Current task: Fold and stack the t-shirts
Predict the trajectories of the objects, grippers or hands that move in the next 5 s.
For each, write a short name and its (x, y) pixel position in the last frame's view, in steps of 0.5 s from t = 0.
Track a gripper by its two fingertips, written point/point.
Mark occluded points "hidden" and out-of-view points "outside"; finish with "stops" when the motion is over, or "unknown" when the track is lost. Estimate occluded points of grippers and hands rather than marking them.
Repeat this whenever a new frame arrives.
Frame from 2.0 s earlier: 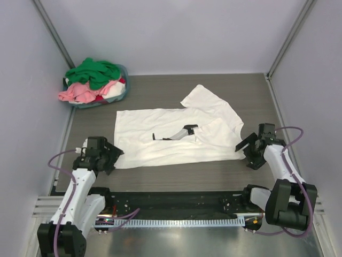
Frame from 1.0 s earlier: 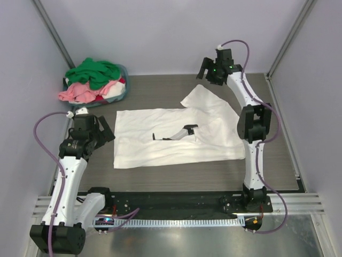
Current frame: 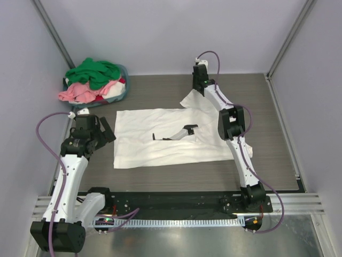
robot's left gripper: (93, 146)/(112, 136) (98, 143)/(115, 135) (110, 113)/(116, 110) (114, 111)/(119, 108) (117, 110)/(120, 108) (119, 111)/(120, 111) (117, 107)/(117, 107) (112, 113)/(120, 107) (114, 115)/(120, 111) (120, 112)/(120, 112) (117, 111)/(118, 111)
robot's right gripper: (196, 85)/(199, 85) (202, 86)/(202, 86) (204, 79)/(205, 79) (203, 89)/(203, 89) (205, 91)/(205, 91) (207, 92)/(207, 92) (210, 87)/(210, 87) (213, 93)/(213, 93) (213, 95)/(213, 95) (212, 98)/(212, 98) (218, 106)/(218, 106)

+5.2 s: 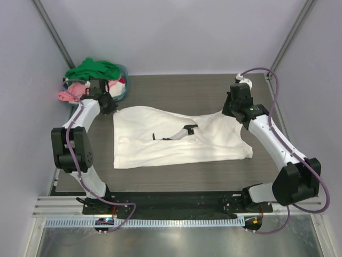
white t-shirt: (180, 137) (181, 143) (182, 144) (182, 144) (182, 144) (182, 144) (182, 144) (181, 138) (182, 130) (184, 136) (184, 135)
robot's left gripper: (116, 111)/(116, 111) (116, 120)/(116, 120) (107, 140)/(113, 135) (125, 124)/(132, 121) (136, 130)/(140, 129) (123, 156)/(126, 155) (126, 137)/(134, 134) (129, 146)/(137, 143) (171, 167)/(178, 164) (180, 181)/(188, 175) (157, 172)/(169, 167)
robot's right gripper: (226, 109)/(226, 109) (236, 124)/(237, 125) (237, 143)/(250, 154) (224, 135)/(235, 145) (218, 136)/(229, 145) (218, 140)/(229, 149) (215, 139)/(226, 149) (214, 125)/(224, 135) (188, 87)/(197, 95) (179, 86)/(188, 93) (187, 83)/(200, 91)

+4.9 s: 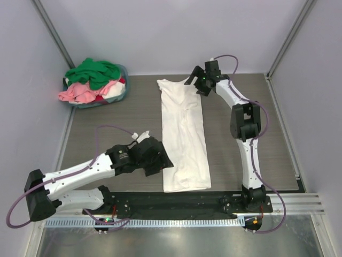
white t-shirt: (184, 135) (184, 135) (184, 135) (184, 135) (184, 130) (183, 119) (184, 115) stops
robot's left gripper: (160, 170)/(172, 165) (154, 183)/(164, 179) (160, 189)/(169, 185) (162, 188)/(169, 185) (169, 175)/(169, 175) (162, 144)/(162, 143) (163, 124)/(163, 124) (165, 123)/(165, 123) (164, 118)/(166, 117) (158, 117)/(164, 114) (163, 143)/(169, 140)
robot's right gripper: (185, 84)/(197, 92) (206, 131)/(222, 138) (208, 179)/(218, 183) (207, 183)/(209, 184) (211, 178)/(211, 178) (209, 140)/(209, 140) (208, 122)/(208, 122) (206, 121)/(206, 121) (200, 115)/(206, 117) (203, 104)/(216, 108) (200, 138)/(205, 140)

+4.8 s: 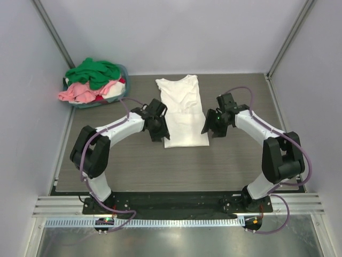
white t-shirt: (184, 112) (184, 112) (184, 114) (187, 117) (188, 118) (188, 118) (188, 118) (188, 119) (188, 124) (186, 138) (185, 137)
robot's left gripper: (162, 141)/(169, 138) (174, 141)/(179, 139) (170, 147)/(174, 146) (155, 154)/(161, 152) (158, 152)/(167, 149) (161, 155)/(170, 152) (166, 156)/(174, 153) (174, 154)/(176, 153) (172, 157)/(172, 157) (170, 167)/(170, 166) (162, 147)/(163, 147)
robot's right gripper: (202, 133)/(212, 136) (195, 135)/(199, 137) (197, 143)/(200, 144) (203, 144)/(214, 147) (212, 146)/(224, 149) (212, 147)/(219, 150) (212, 148)/(215, 149) (211, 148)/(213, 149) (212, 156)/(213, 156) (218, 161)/(218, 161) (217, 138)/(218, 138)

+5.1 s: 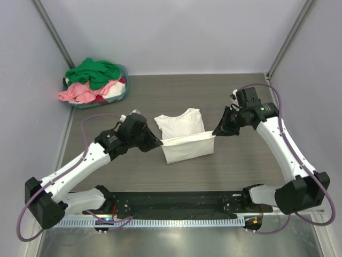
white t-shirt: (185, 136) (184, 135) (183, 130) (183, 130) (183, 131) (180, 133) (174, 135) stops
robot's left gripper: (161, 143)/(161, 143) (158, 127)/(158, 126) (152, 118)/(161, 110) (162, 120)/(170, 116) (176, 148)/(181, 145) (158, 145)/(168, 143) (150, 141)/(160, 139) (151, 151)/(158, 148) (135, 152)/(149, 148) (114, 147)/(132, 141) (108, 150)/(127, 143)
robot's right gripper: (215, 134)/(215, 134) (207, 116)/(208, 117) (195, 97)/(209, 103) (191, 125)/(198, 128) (193, 147)/(197, 149) (198, 155)/(207, 158) (183, 142)/(188, 144) (185, 153)/(189, 155) (187, 150)/(198, 153) (186, 130)/(202, 133) (203, 120)/(218, 126)

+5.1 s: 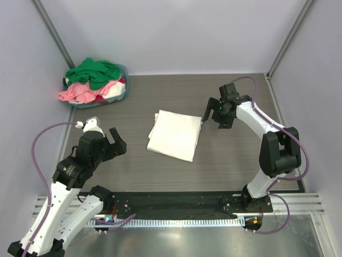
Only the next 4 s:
white t-shirt: (175, 135) (175, 135) (177, 135) (197, 127) (231, 104) (244, 92) (250, 89) stops
robot's left gripper: (106, 150)/(125, 143) (101, 150)/(119, 141) (100, 150)/(119, 141) (101, 150)/(119, 141) (102, 150)/(121, 141) (100, 150)/(118, 141) stops
robot's right gripper: (203, 121)/(218, 127) (198, 129)/(211, 134) (196, 131)/(197, 131) (220, 118)/(220, 118) (249, 92)/(250, 93) (260, 82)/(261, 82) (261, 78)/(272, 81) (253, 60)/(270, 67) (175, 117)/(189, 121)

